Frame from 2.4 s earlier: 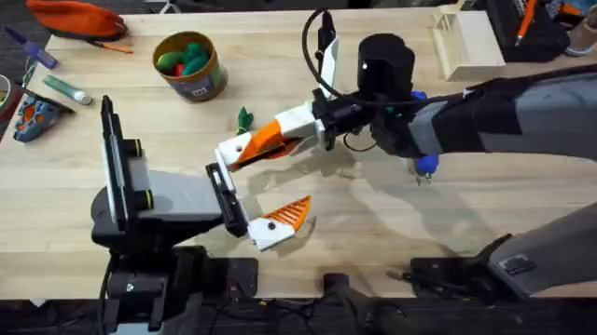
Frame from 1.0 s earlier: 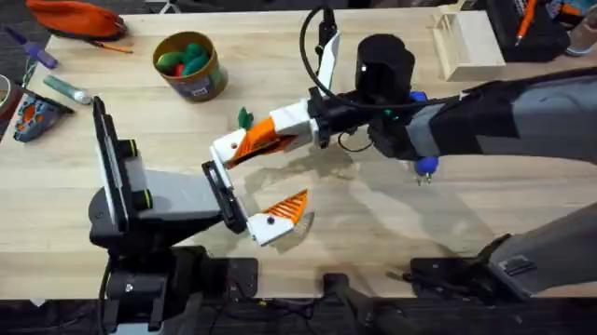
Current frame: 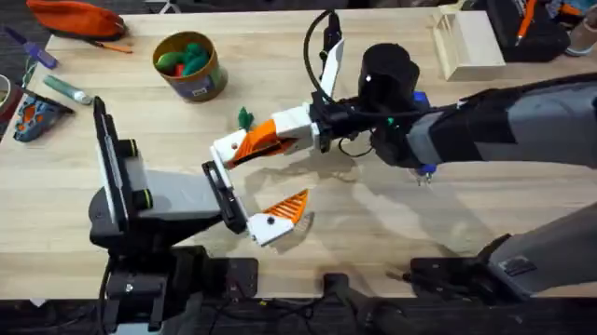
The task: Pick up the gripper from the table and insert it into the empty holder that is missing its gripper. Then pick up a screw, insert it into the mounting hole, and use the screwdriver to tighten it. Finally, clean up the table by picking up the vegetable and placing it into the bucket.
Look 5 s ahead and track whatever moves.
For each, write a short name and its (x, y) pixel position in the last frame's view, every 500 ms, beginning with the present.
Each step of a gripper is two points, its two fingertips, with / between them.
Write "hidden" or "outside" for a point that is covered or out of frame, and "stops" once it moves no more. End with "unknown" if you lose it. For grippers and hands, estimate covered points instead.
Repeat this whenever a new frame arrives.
right gripper: (232, 161)/(243, 163) (232, 161)/(243, 163) (231, 159)/(242, 162) (231, 158)/(241, 161) (231, 158)/(241, 161) (234, 146)/(251, 162) (256, 126)/(273, 148) (296, 101)/(310, 126) (350, 87)/(376, 105) (386, 92)/(427, 99) (398, 100)/(444, 99)

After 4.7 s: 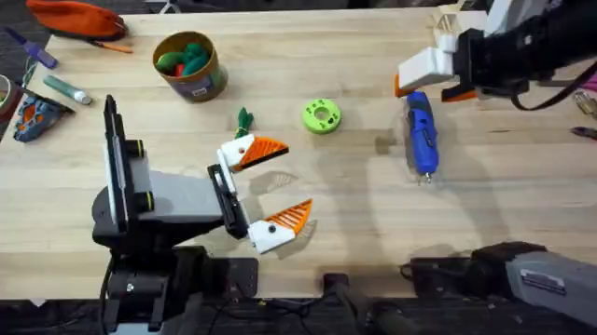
small black screw: (331, 120) (331, 120) (331, 120) (331, 120) (331, 120) (331, 120) (331, 120) (331, 120) (330, 120) (330, 117) (330, 107)
right gripper: (396, 96)/(442, 100) (385, 97)/(433, 91) (351, 101)/(402, 85) (327, 113)/(375, 95) (319, 117)/(361, 104) (315, 122)/(346, 113) (315, 124)/(340, 116) (323, 124)/(335, 119) (326, 122)/(332, 120) (326, 119)/(332, 117) (326, 106)/(333, 104)

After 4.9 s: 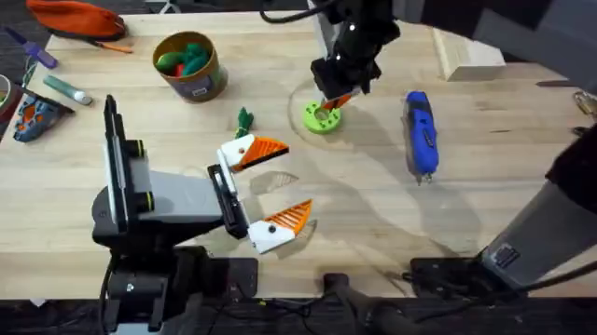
small black screw: (330, 111) (330, 92) (329, 81) hidden hidden hidden hidden hidden hidden hidden hidden
right gripper: (326, 110)/(333, 108) (326, 91)/(333, 89) (308, 94)/(315, 92) (275, 119)/(281, 117) (260, 129)/(266, 127) (245, 139)/(251, 137) (238, 144)/(245, 142) (238, 147)/(245, 145) stops

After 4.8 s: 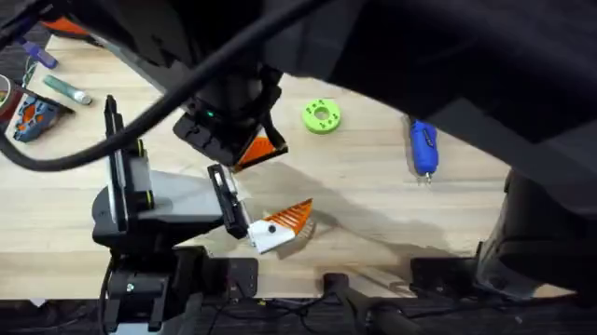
right gripper: (238, 150)/(244, 148) (238, 150)/(244, 148) (240, 153)/(246, 150) (234, 159)/(262, 133) (229, 166)/(278, 115) (227, 167)/(288, 108) (254, 140)/(323, 86) (300, 123)/(368, 87) (347, 126)/(409, 107) (394, 128)/(451, 128) (409, 125)/(465, 129)

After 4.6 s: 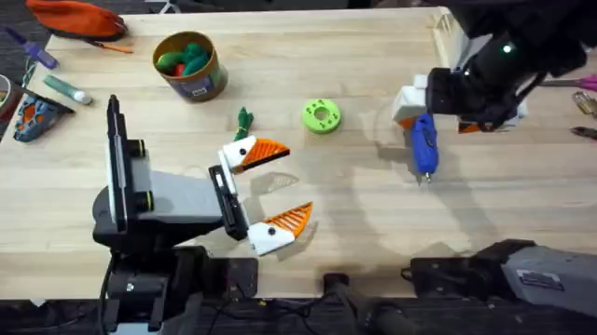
orange ribbed gripper finger: (263, 153) (263, 153) (263, 153) (264, 156) (272, 173) stops
small black screw: (243, 152) (243, 152) (243, 152) (244, 155) (250, 173) stops
left gripper: (289, 152)/(312, 201) (289, 152)/(312, 201) (289, 152)/(312, 201) (291, 154)/(311, 199) (299, 170)/(302, 179) (300, 173)/(300, 175) stops
right gripper: (404, 128)/(460, 132) (410, 124)/(467, 128) (416, 119)/(474, 124) (420, 116)/(478, 122) (420, 116)/(478, 122) (417, 111)/(474, 115) (411, 114)/(462, 115) (403, 120)/(449, 117) (398, 127)/(442, 122) (396, 129)/(441, 124) (399, 131)/(438, 126)

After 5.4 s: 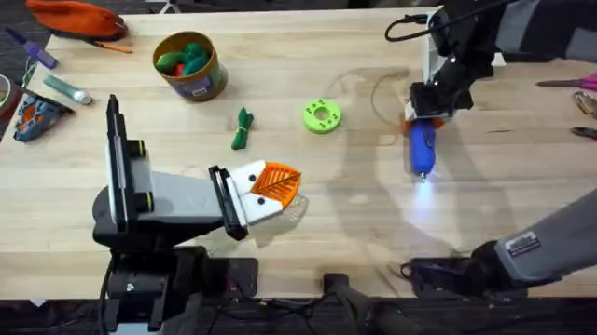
blue electric screwdriver: (422, 134) (423, 137) (427, 96) (436, 48) (405, 30) (345, 25) (297, 41) (267, 58) (235, 60) (205, 60) (213, 79)
right gripper: (407, 133)/(435, 128) (408, 134)/(436, 130) (410, 77)/(436, 78) (420, 16)/(448, 18) (388, 0)/(413, 0) (325, 0)/(341, 0) (277, 25)/(278, 4) (252, 74)/(240, 30) (221, 91)/(215, 43) (190, 88)/(196, 43) (203, 108)/(207, 60)

